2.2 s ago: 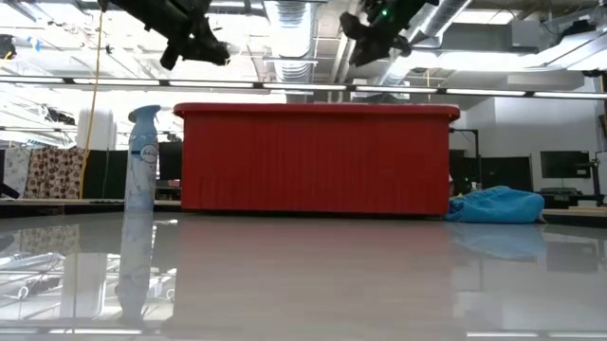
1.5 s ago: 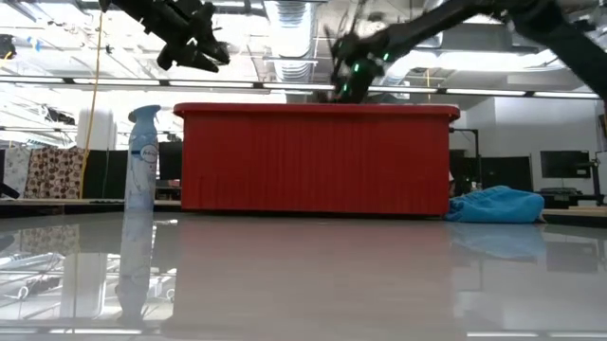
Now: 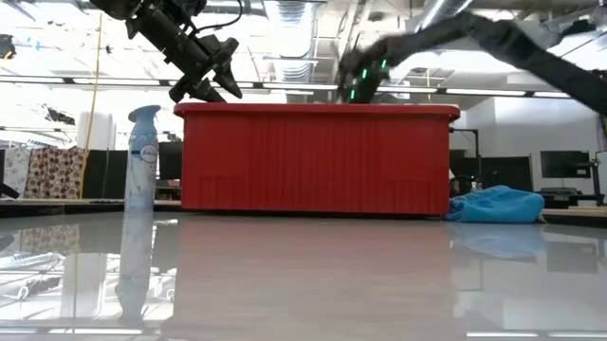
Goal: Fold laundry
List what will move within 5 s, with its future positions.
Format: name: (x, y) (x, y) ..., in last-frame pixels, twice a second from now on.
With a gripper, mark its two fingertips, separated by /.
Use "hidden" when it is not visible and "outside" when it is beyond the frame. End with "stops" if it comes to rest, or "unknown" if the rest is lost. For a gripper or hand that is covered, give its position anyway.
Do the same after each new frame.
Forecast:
white garment: hidden (309, 71) (326, 54) (328, 46) (498, 85) (424, 101) (399, 105) (423, 110) (429, 116) (429, 116) (420, 117)
robot's left gripper: (230, 105)/(242, 97) (247, 76)/(257, 67) (263, 12)/outside outside outside outside outside outside outside outside outside
robot's right gripper: (337, 133)/(337, 133) outside outside outside outside outside outside outside outside outside outside

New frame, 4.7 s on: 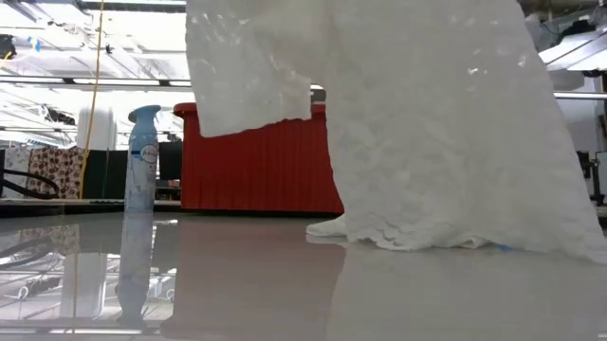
white garment: (425, 116) (417, 117) (402, 119) (401, 119) (402, 119) (387, 116) (364, 115) (376, 116) (382, 122) (345, 139) (308, 156)
robot's left gripper: outside outside outside outside outside outside outside outside outside outside (132, 0)/(132, 0)
robot's right gripper: outside outside outside outside outside outside outside outside outside outside (327, 56)/(329, 57)

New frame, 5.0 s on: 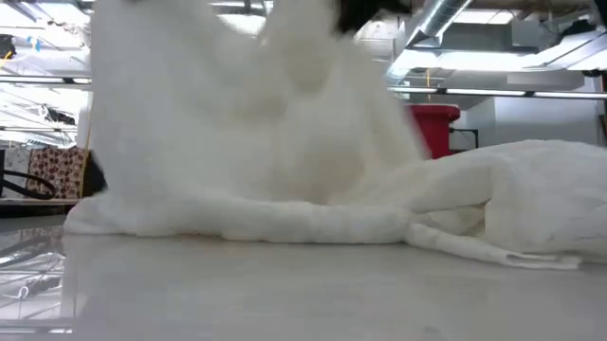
white garment: (308, 156) (301, 182) (300, 193) (301, 195) (302, 196) (302, 197) (300, 195) (299, 191) (297, 188) (303, 186) (326, 169)
robot's left gripper: (132, 0)/(132, 0) (20, 143)/(20, 142) (39, 130)/(35, 110) (126, 47)/(96, 16) (202, 84)/(171, 71) (265, 161)/(240, 173) (264, 191)/(263, 193) (233, 80)/(233, 80) (221, 52)/(221, 52) (207, 63)/(206, 63) (187, 54)/(187, 54)
robot's right gripper: (327, 56)/(329, 57) (242, 114)/(248, 118) (301, 47)/(315, 65) outside/(382, 12) outside outside outside (499, 8)/(526, 42) (477, 105)/(508, 123) (504, 217)/(523, 214) (513, 37)/(513, 37)

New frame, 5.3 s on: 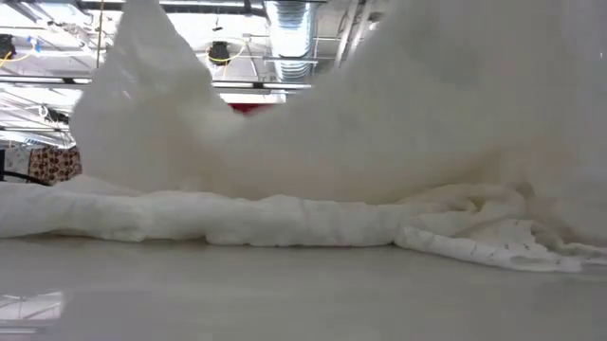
white garment: (346, 147) (317, 147) (299, 166) (300, 198) (302, 207) (303, 210) (304, 212) stops
robot's left gripper: outside outside (154, 37)/(154, 37) (189, 109)/(189, 109) (203, 124)/(203, 125) (208, 131)/(213, 135) (213, 94)/(217, 93) (218, 131)/(221, 132) (221, 142)/(224, 146) (194, 55)/(189, 38) (162, 120)/(162, 120)
robot's right gripper: outside outside (352, 48)/(352, 48) (402, 134)/(402, 134) (418, 148)/(421, 146) (414, 150)/(426, 141) (396, 99)/(410, 96) (369, 117)/(383, 116) (372, 133)/(385, 133) (379, 109)/(387, 110) (376, 176)/(376, 176)

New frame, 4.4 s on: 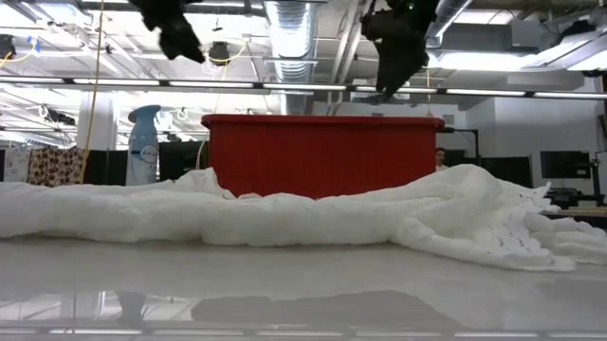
white garment: (305, 216) (305, 216) (305, 216) (305, 216) (310, 216) (312, 216) (277, 216) (251, 216) (251, 216) (278, 210) (323, 201)
robot's left gripper: (203, 59)/(199, 45) (170, 105)/(169, 103) (147, 170)/(147, 170) (139, 192)/(139, 192) (125, 245)/(125, 245) (79, 261)/(79, 261) (74, 220)/(74, 220) (89, 124)/(89, 124) (83, 116)/(83, 116) (73, 116)/(73, 116) (62, 112)/(62, 112)
robot's right gripper: (377, 95)/(386, 99) (376, 170)/(378, 169) (372, 188)/(372, 188) (382, 220)/(382, 220) (387, 218)/(387, 218) (398, 211)/(399, 211) (376, 143)/(378, 143) (376, 39)/(376, 42) (398, 57)/(394, 74) (351, 208)/(366, 210) (428, 230)/(429, 231)

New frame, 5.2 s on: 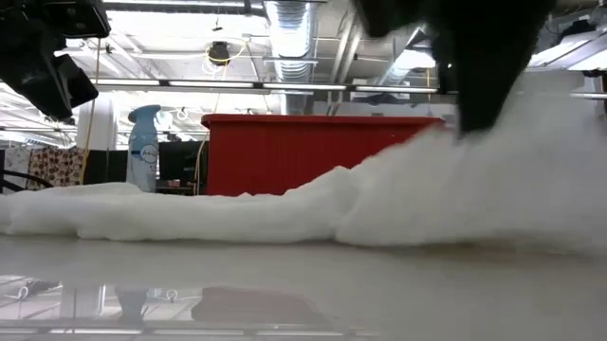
white garment: (341, 197) (351, 201) (327, 223) (327, 223) (304, 207) (280, 192) (266, 184) (285, 201) stops
robot's left gripper: (61, 113)/(61, 113) outside outside outside (8, 237)/outside (3, 175)/(3, 175) (99, 84)/(99, 84) (91, 159)/(75, 154) (150, 57)/(127, 42) (121, 108)/(99, 107) (135, 180)/(124, 187)
robot's right gripper: (476, 133)/(476, 134) outside outside (587, 50)/(560, 77) (564, 34)/(540, 66) (572, 3)/(546, 46) (569, 2)/(541, 45) (575, 78)/(553, 103) (570, 146)/(553, 161) (519, 141)/(511, 152) (505, 130)/(502, 147)

